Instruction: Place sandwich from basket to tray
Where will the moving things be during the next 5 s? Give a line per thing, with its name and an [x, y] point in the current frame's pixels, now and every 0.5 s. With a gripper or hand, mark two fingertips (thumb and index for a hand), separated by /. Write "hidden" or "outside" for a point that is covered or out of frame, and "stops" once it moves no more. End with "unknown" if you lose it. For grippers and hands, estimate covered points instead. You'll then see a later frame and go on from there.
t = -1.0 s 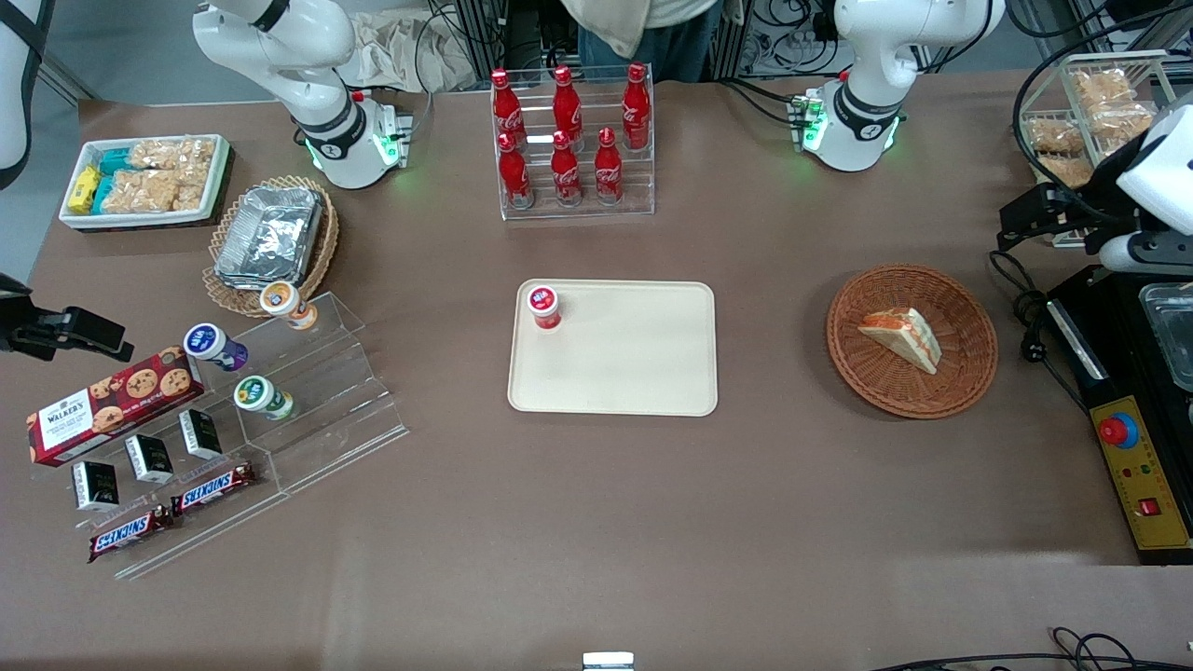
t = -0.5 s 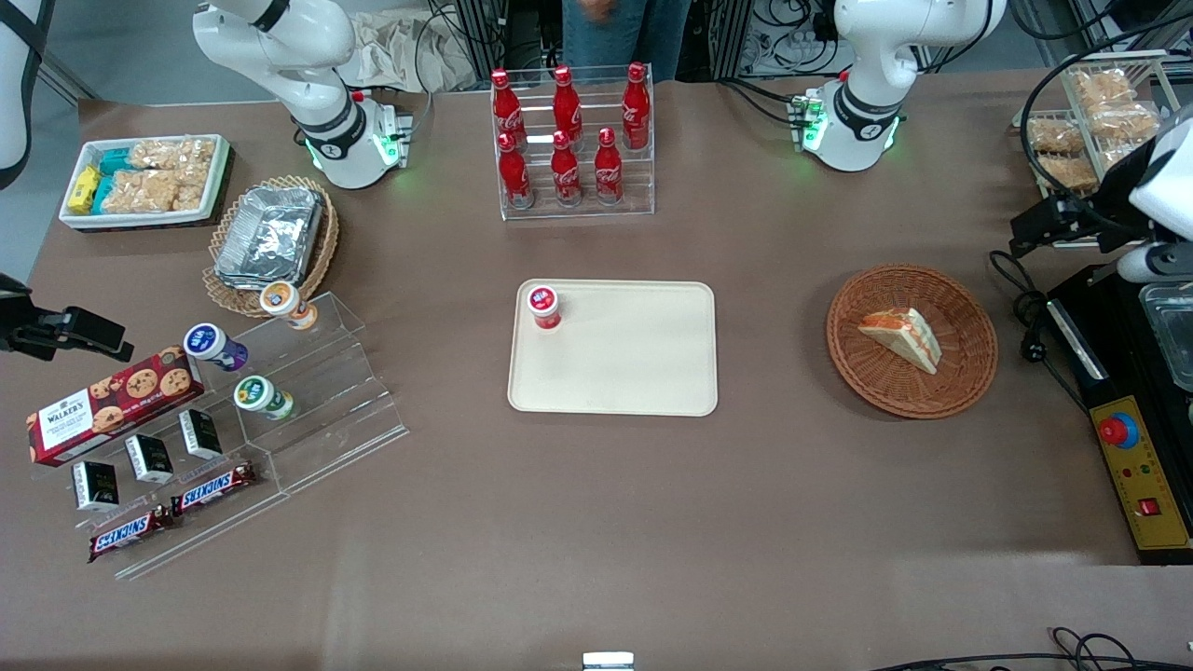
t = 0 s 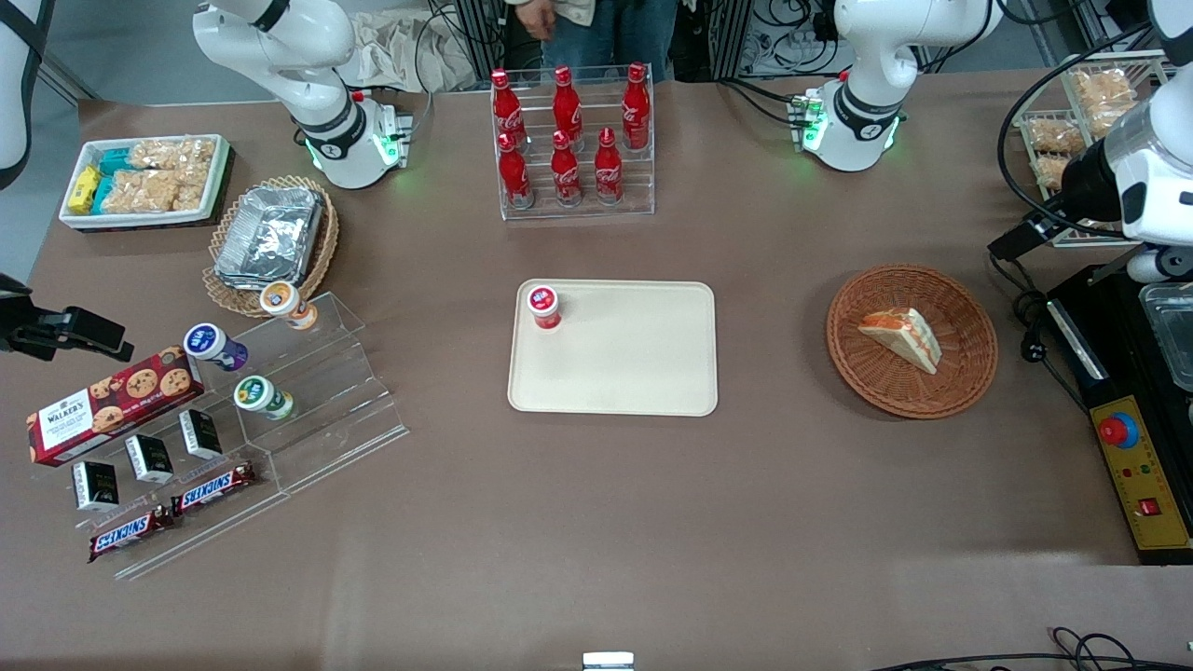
wrapped triangular sandwich: [902, 337] [902, 337] [902, 337] [902, 337] [902, 342] [910, 324] [829, 321] [741, 326] [699, 332] [688, 339] [688, 339]
person's hand: [552, 26]/[544, 37] [489, 21]/[484, 34] [562, 20]/[556, 32] [637, 19]/[630, 30] [560, 16]/[555, 25] [509, 15]/[505, 26] [565, 20]/[559, 32] [638, 23]/[631, 35] [661, 17]/[653, 28] [651, 11]/[644, 22] [664, 15]/[656, 26]
gripper: [998, 255]/[1053, 213] [929, 316]/[970, 280] [898, 350]/[933, 315] [887, 355]/[917, 320] [896, 349]/[909, 334] [923, 317]/[936, 309] [815, 291]/[830, 287] [724, 303]/[739, 302] [686, 309]/[699, 310] [682, 319]/[695, 321] [673, 323]/[706, 329]

